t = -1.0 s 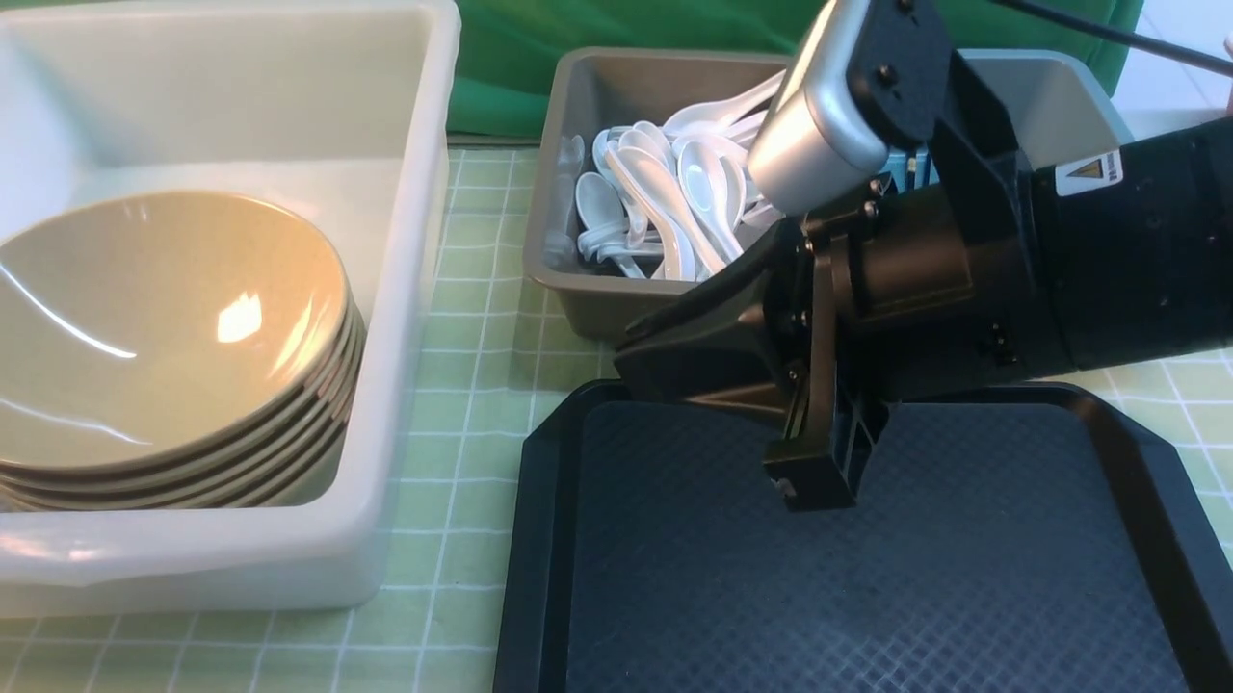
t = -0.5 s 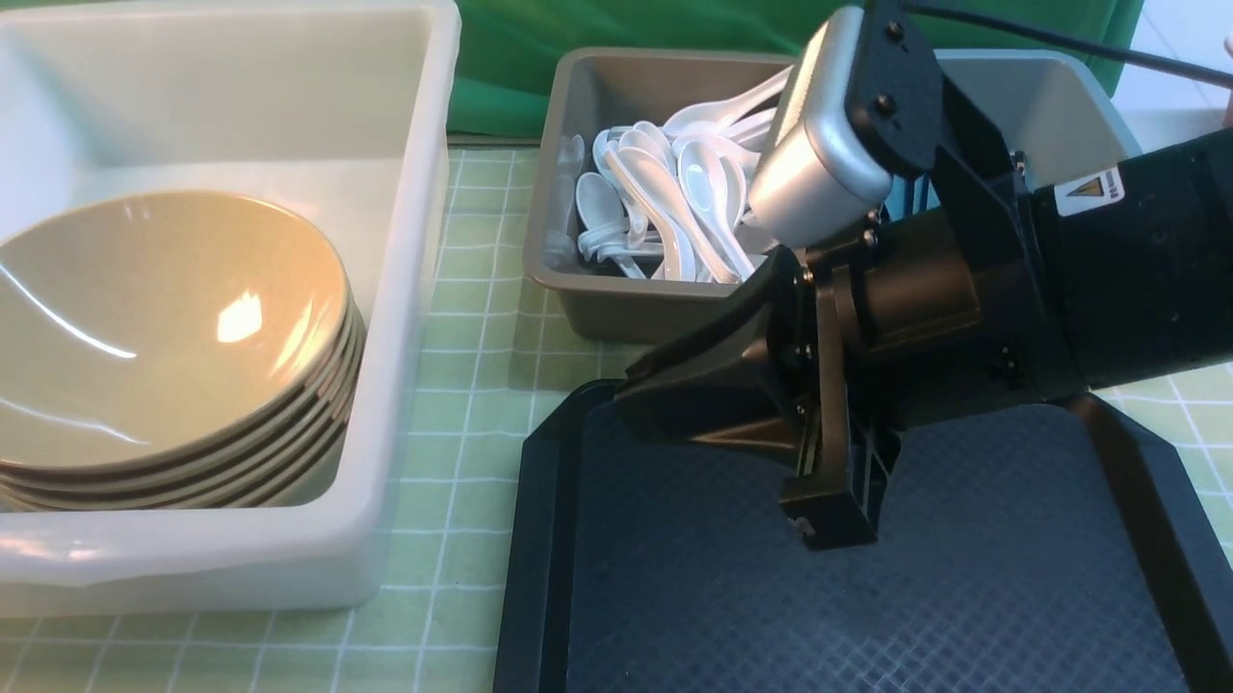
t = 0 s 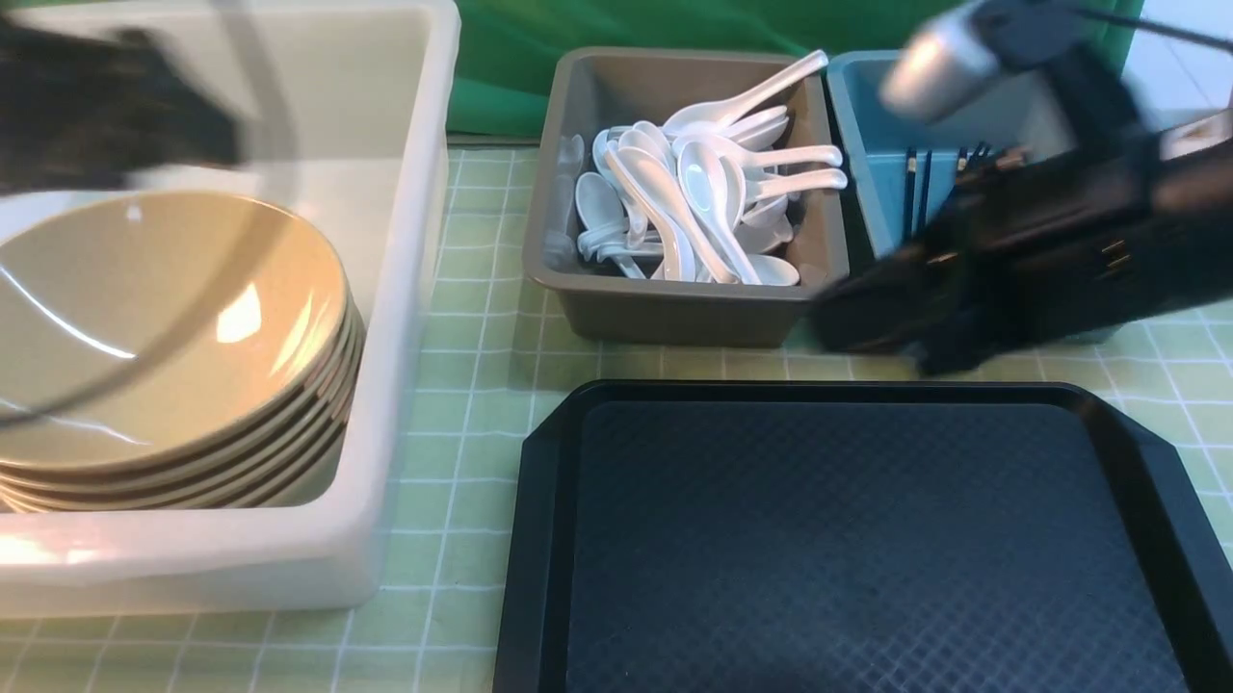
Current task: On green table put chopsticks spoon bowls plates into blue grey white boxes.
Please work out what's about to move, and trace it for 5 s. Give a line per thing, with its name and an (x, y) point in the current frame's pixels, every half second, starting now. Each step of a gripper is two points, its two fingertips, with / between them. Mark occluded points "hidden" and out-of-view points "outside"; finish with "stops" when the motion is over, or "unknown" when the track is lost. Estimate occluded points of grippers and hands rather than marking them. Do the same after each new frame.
robot's left gripper: (168, 162)/(257, 153) (458, 353)/(458, 353) outside outside (241, 587)/(241, 587) (33, 576)/(33, 576) (72, 625)/(72, 625) (88, 625)/(88, 625) stops
robot's right gripper: (824, 278)/(841, 268) (1198, 238)/(1221, 226) outside outside outside outside outside outside outside outside outside

